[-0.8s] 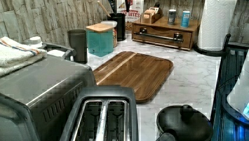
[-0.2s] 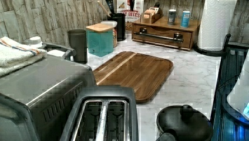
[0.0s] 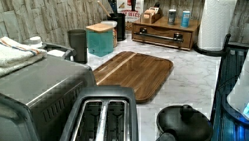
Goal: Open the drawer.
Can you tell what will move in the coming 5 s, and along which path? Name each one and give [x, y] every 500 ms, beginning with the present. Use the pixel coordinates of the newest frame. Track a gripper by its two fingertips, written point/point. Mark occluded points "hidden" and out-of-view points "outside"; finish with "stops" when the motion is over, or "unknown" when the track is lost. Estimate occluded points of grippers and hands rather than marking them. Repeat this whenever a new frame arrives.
robot gripper: [116, 15]/[133, 12] [124, 22]/[134, 16] [134, 22]/[142, 16] [145, 23]/[152, 16] [149, 28]/[154, 21] [149, 34]/[155, 26] [150, 40]/[155, 31] [150, 42]/[154, 33] [149, 44]/[154, 35] [149, 46]/[153, 37] [147, 47]/[152, 38]

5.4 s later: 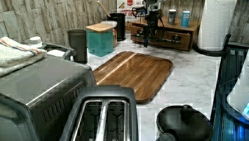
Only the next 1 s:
wooden drawer with metal handle: [165, 33] [161, 35] [158, 39]
robot gripper: [146, 48]/[150, 39] [139, 51]/[145, 42] [134, 55]/[140, 45]

